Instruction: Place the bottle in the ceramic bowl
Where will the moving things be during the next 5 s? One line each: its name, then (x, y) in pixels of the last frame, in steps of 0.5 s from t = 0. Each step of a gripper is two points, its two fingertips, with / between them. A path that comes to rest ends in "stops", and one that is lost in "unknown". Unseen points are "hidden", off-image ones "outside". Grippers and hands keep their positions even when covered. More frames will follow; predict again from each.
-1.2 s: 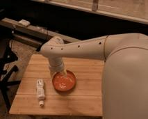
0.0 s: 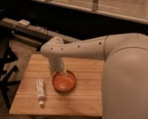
clear plastic bottle with white cap: (41, 92) (41, 92) (41, 92) (41, 92) (41, 92) (41, 92) (41, 90) (42, 88) (48, 85) (54, 83) (56, 82)
robot's right gripper: (52, 78)/(67, 77) (52, 79)/(66, 77) (38, 81)/(52, 77) (31, 84)/(45, 80) (32, 87)/(45, 82) (34, 87)/(46, 84) (36, 88)/(43, 86) (39, 84)/(40, 84) (48, 78)/(49, 78) (57, 76)/(58, 76) (57, 76)/(58, 76)

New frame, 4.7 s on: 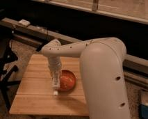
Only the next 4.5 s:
clear plastic bottle with white cap: (56, 82) (56, 82) (56, 82) (56, 82) (56, 82) (56, 82) (57, 82) (59, 81) (62, 81) (63, 81)
robot's right gripper: (57, 76)/(58, 76) (57, 76)/(58, 76) (57, 76)/(58, 76) (57, 76)/(58, 76) (57, 76)/(58, 76) (57, 76)/(58, 76) (53, 77)/(62, 76) (50, 76)/(65, 75) (54, 75)/(70, 74) (54, 74)/(70, 74)

